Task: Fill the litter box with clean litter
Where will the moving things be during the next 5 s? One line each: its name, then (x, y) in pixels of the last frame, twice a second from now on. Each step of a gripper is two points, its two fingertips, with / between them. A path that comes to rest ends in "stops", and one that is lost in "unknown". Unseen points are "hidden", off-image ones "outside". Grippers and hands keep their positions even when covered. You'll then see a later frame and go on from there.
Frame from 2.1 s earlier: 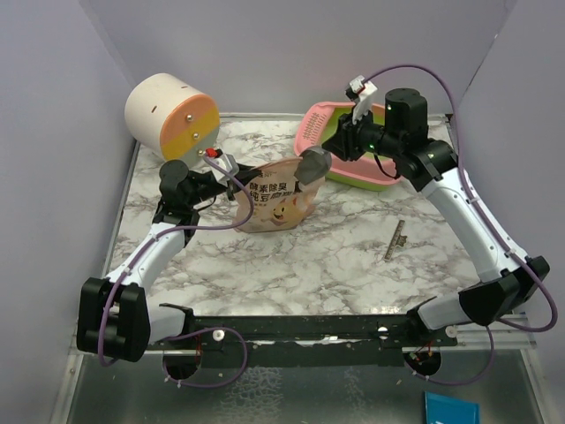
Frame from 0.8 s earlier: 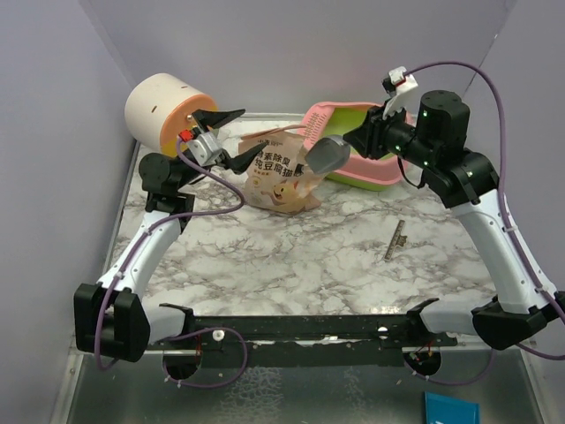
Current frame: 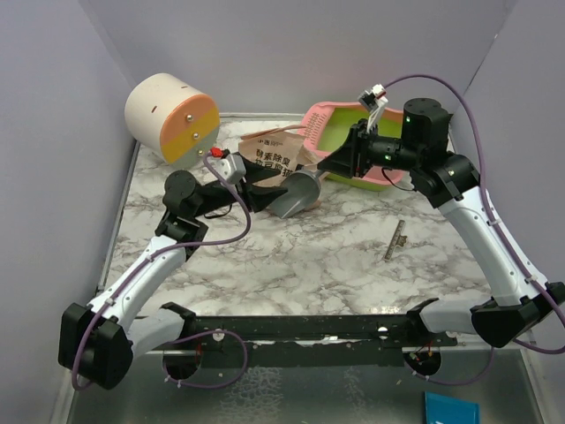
grey metal scoop: (298, 191) (298, 191) (298, 193) (298, 196) (300, 194) (321, 155) (331, 136) (330, 138) (326, 143) (320, 149) (321, 160)
robot's left gripper: (281, 171)/(288, 187) (292, 180)/(292, 180) (291, 184)/(291, 184) (292, 185)/(292, 186) (293, 185)/(294, 187) (273, 128)/(291, 155) (247, 100)/(255, 127) (263, 122)/(265, 143) (271, 141)/(271, 141) (268, 149)/(268, 149) (263, 153)/(263, 154)
robot's right gripper: (319, 164)/(322, 162) (319, 166)/(322, 164) (316, 172)/(321, 168) (316, 175)/(319, 172) (317, 176)/(320, 173) (339, 149)/(345, 147) (343, 119)/(349, 116) (340, 123)/(346, 121) (335, 127)/(341, 124) (329, 131)/(335, 129) (333, 146)/(338, 144)

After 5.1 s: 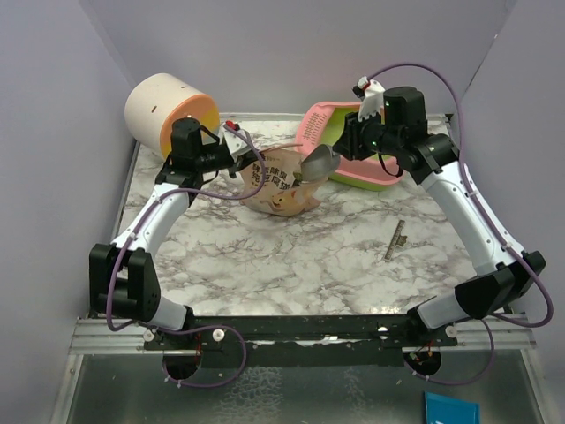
grey metal scoop: (322, 163) (318, 166) (315, 168) (311, 172) (308, 173) (305, 173) (301, 176) (298, 179) (294, 181) stops
robot's left gripper: (264, 154)/(264, 154) (269, 157)/(269, 157) (268, 162)/(268, 162) (271, 163)/(271, 164) (270, 162)/(270, 163) (268, 162)/(268, 162) (269, 159)/(270, 160) (270, 159)/(270, 159) (270, 155)/(271, 155) (272, 147)/(272, 147) (265, 146)/(267, 148)
robot's right gripper: (334, 147)/(339, 145) (333, 149)/(338, 147) (322, 154)/(327, 152) (315, 162)/(321, 160) (310, 163)/(316, 161) (304, 167)/(309, 164) (299, 170)/(304, 167) (294, 172)/(299, 170) (291, 176)/(295, 175) (289, 186)/(292, 185) (292, 184)/(295, 185)

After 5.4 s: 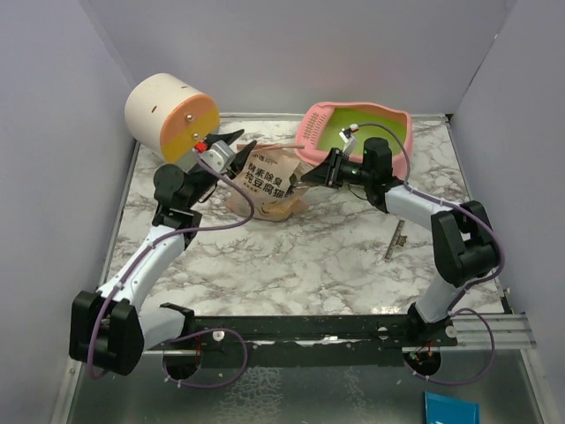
grey metal scoop: (290, 182) (307, 176) (312, 178) (315, 177) (320, 174) (326, 170) (335, 166) (348, 163) (361, 152) (370, 125) (385, 99)
robot's left gripper: (245, 130)/(255, 139) (237, 140)/(248, 149) (231, 145)/(241, 152) (231, 147)/(241, 153) (230, 147)/(240, 153) stops
robot's right gripper: (302, 178)/(304, 179) (325, 171)/(327, 172) (331, 176)/(333, 176) (336, 175)/(338, 175) (343, 176)/(345, 176) (354, 171)/(356, 171) (362, 169)/(364, 169) (376, 167)/(378, 167) (387, 158)/(390, 158) (398, 128)/(400, 129) (411, 101)/(414, 103)

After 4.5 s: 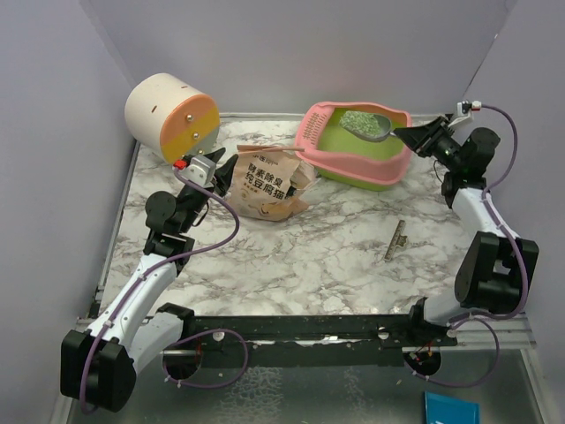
grey metal scoop: (369, 126) (384, 101) (395, 103) (406, 99) (402, 97) (394, 95) (392, 95) (392, 100) (386, 105) (375, 113) (348, 130)
robot's left gripper: (226, 148)/(236, 153) (226, 148)/(237, 153) (227, 148)/(237, 154) (227, 148)/(237, 154) (228, 148)/(237, 154) (228, 149)/(238, 154) (228, 149)/(238, 154) (231, 150)/(240, 156) (233, 151)/(242, 157) (233, 151)/(243, 158) (254, 121)/(270, 146)
robot's right gripper: (397, 130)/(399, 131) (410, 102)/(413, 104) (418, 104)/(422, 106) (427, 99)/(432, 101) (420, 96)/(426, 97) (404, 92)/(411, 91) (413, 90)/(420, 90) (407, 96)/(414, 95) (392, 101)/(399, 98) (388, 108)/(394, 105) (367, 123)/(374, 120)

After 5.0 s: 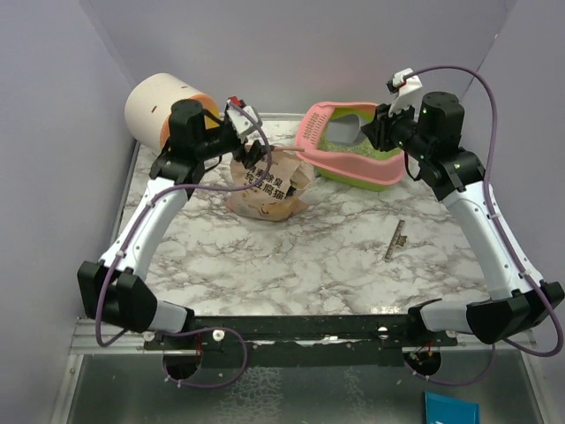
tan printed litter bag: (269, 184) (269, 185) (269, 187) (269, 189) (269, 191) (269, 192) (268, 192) stops
grey metal scoop: (348, 130) (335, 145) (327, 156) (315, 172) (304, 181) (299, 184) (295, 186) (288, 190) (282, 193) (286, 192) (298, 187)
robot's left gripper: (259, 120)/(273, 146) (260, 142)/(264, 164) (265, 165)/(265, 167) (261, 169)/(262, 170) stops
robot's right gripper: (364, 126)/(370, 124) (355, 137)/(360, 134) (346, 148)/(351, 145) (329, 163)/(333, 160) (309, 172)/(313, 170) (298, 179)/(302, 176) (289, 187)/(293, 184) (283, 190)/(287, 188) (283, 192)/(286, 191) (287, 191)/(289, 191) (310, 183)/(312, 183)

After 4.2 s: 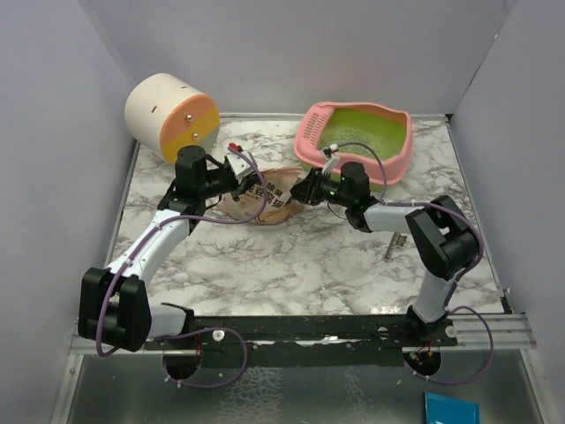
grey metal scoop: (279, 194) (291, 190) (302, 185) (313, 181) (317, 183) (322, 181) (332, 174) (351, 150) (374, 121) (389, 109) (404, 105)
robot's right gripper: (283, 193)/(286, 193) (294, 189)/(296, 189) (319, 180)/(321, 180) (336, 181)/(338, 181) (341, 184)/(343, 184) (351, 181)/(353, 182) (361, 176)/(363, 176) (375, 158)/(377, 158) (402, 125)/(404, 126) (415, 114)/(418, 116) (428, 112)/(432, 114)

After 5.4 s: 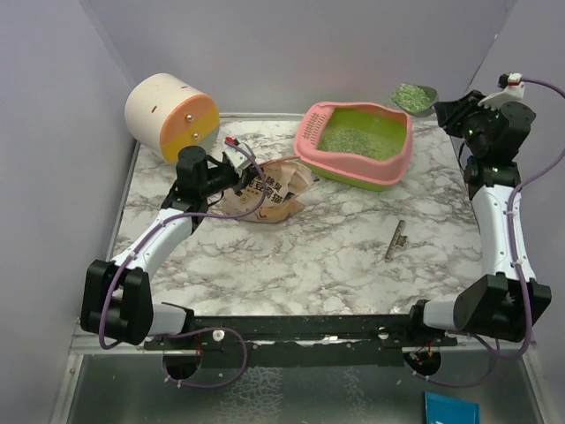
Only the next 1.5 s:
robot's right gripper: (438, 104)/(444, 106) (443, 96)/(449, 97) (432, 94)/(438, 95) (434, 88)/(440, 89)

